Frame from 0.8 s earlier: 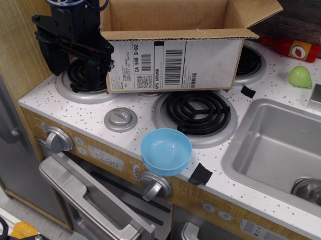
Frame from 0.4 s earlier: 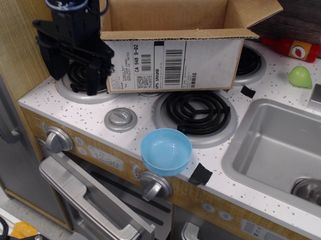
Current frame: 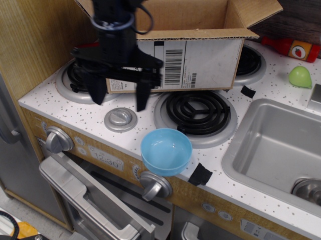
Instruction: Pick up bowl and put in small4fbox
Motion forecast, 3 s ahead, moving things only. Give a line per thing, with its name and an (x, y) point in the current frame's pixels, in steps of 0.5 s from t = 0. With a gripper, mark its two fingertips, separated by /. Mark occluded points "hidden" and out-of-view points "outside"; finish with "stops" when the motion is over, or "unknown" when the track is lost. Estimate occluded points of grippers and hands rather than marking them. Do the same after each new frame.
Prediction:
light blue bowl: (166, 152) (166, 152) (166, 152) (165, 153) (162, 154) (150, 106) (144, 36)
black robot gripper: (99, 104)/(140, 111) (109, 126)/(148, 130) (119, 148)/(157, 148) (128, 163)/(155, 162) (132, 167)/(144, 166) (119, 115)/(128, 114) (111, 43)/(121, 41)

